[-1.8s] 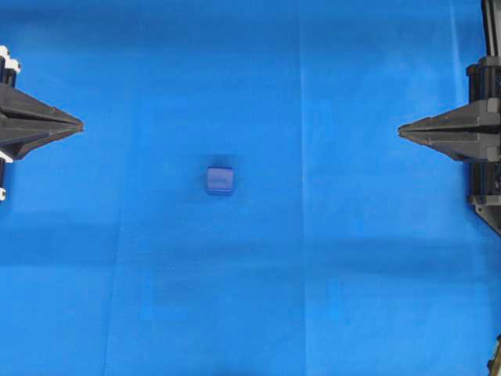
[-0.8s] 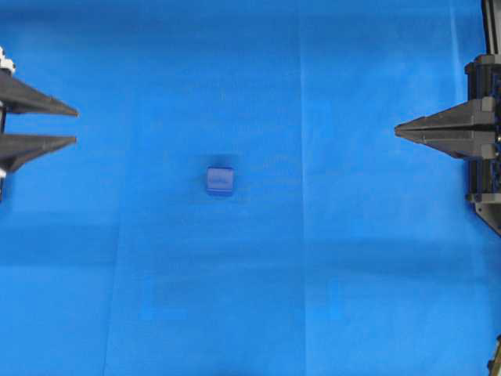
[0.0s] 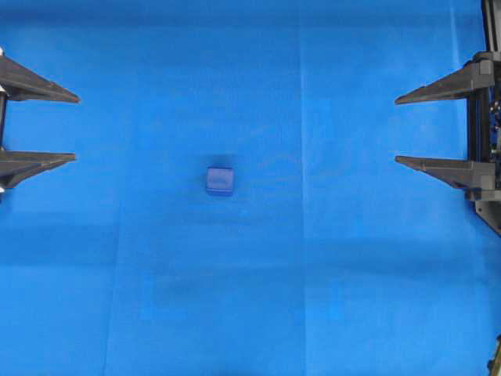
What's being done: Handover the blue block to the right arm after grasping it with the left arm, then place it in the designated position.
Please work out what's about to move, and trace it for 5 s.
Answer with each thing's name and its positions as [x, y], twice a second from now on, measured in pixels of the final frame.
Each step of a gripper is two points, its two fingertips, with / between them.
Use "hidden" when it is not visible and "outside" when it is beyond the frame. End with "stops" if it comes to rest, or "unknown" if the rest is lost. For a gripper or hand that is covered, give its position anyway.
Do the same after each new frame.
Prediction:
left gripper: [80, 100]/[76, 157] [131, 99]/[129, 156] [162, 101]/[162, 157] [193, 104]/[194, 158] [219, 107]/[221, 160] [225, 112]/[227, 166] [229, 114]/[230, 170] [229, 114]/[230, 170] [230, 121]/[231, 174] [228, 141]/[228, 187] [225, 155]/[226, 195]
right gripper: [395, 102]/[395, 158] [393, 103]/[393, 159] [393, 103]/[393, 159] [393, 103]/[393, 159] [393, 103]/[393, 159] [391, 103]/[391, 159] [389, 103]/[389, 159] [389, 102]/[389, 158] [389, 102]/[389, 158] [386, 103]/[386, 159] [382, 104]/[382, 159]

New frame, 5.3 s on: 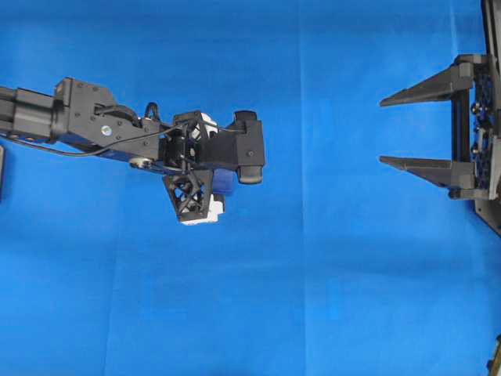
blue block: [220, 180] [220, 180] [220, 180] [218, 175] [215, 162] [207, 150] [204, 144] [204, 144] [204, 143] [206, 133] [196, 121]
left gripper: [224, 160]/[225, 198] [225, 164]/[226, 200] [224, 168]/[224, 193] [222, 163]/[222, 189] [220, 147]/[221, 177] [213, 132]/[214, 168] [210, 125]/[211, 164] [210, 125]/[211, 164] [210, 124]/[212, 163] [214, 112]/[219, 158] [209, 101]/[215, 149]

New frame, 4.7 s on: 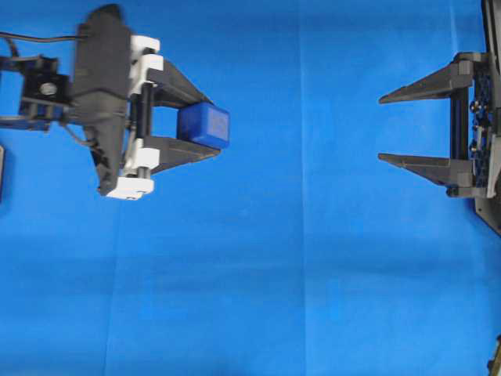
blue block: [203, 125] [191, 118] [190, 117] stops
left gripper: [214, 104]/[220, 152] [206, 99]/[211, 146] [205, 98]/[211, 145] [204, 96]/[210, 144] stops
right gripper: [379, 101]/[378, 156] [379, 100]/[378, 156] [382, 90]/[380, 149] [379, 112]/[374, 151] [378, 130]/[371, 153] [383, 131]/[374, 153] [380, 130]/[372, 153] [363, 128]/[356, 151] [346, 126]/[341, 149] [314, 124]/[312, 148] [221, 122]/[232, 147]

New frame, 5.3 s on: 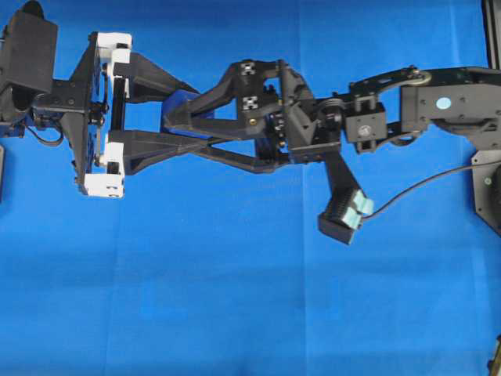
blue block: [188, 114] [187, 114] [186, 113] [186, 116] [186, 117] [209, 113] [246, 107] [262, 112] [274, 120] [285, 120] [289, 117]
left gripper: [202, 95]/[208, 143] [202, 96]/[208, 143] [200, 93]/[206, 142] [200, 96]/[205, 152] [199, 96]/[204, 162] [185, 100]/[187, 165] [164, 106]/[159, 165] stops
right gripper: [164, 121]/[183, 146] [162, 121]/[181, 146] [159, 119]/[179, 146] [158, 121]/[179, 146] [158, 120]/[178, 146] [184, 114]/[202, 143] [227, 106]/[240, 137] [242, 99]/[252, 141] [252, 93]/[260, 148] [266, 90]/[270, 151] [271, 88]/[272, 148]

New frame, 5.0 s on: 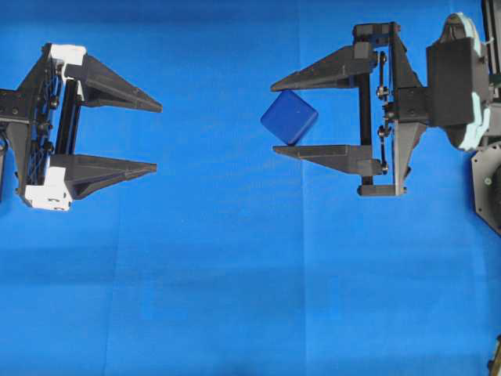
blue block: [289, 117] [289, 117] [289, 117] [290, 118] [300, 125] [311, 137] [312, 140] [280, 165] [247, 178] [236, 182] [226, 186]
right gripper: [271, 88]/[272, 148] [271, 88]/[272, 148] [271, 88]/[272, 148] [272, 88]/[273, 148] [282, 97]/[281, 153] [293, 110]/[290, 162] [294, 113]/[291, 165] [263, 141]/[262, 189] [232, 158]/[233, 199] [221, 163]/[222, 202] [211, 168]/[212, 206]

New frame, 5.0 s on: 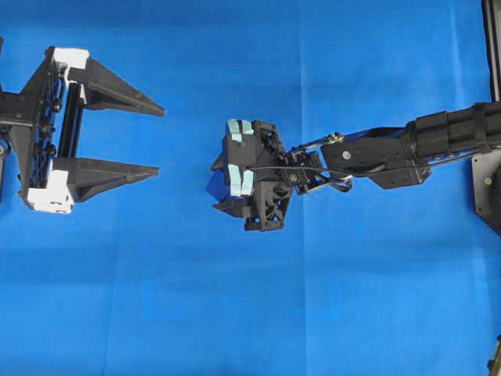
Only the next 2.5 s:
blue block: [225, 186] hidden hidden [255, 180] stops
right gripper: [211, 168]/[212, 206] [212, 164]/[213, 207] [215, 154]/[215, 198] [227, 139]/[225, 186] [266, 118]/[263, 171] [297, 101]/[292, 158]

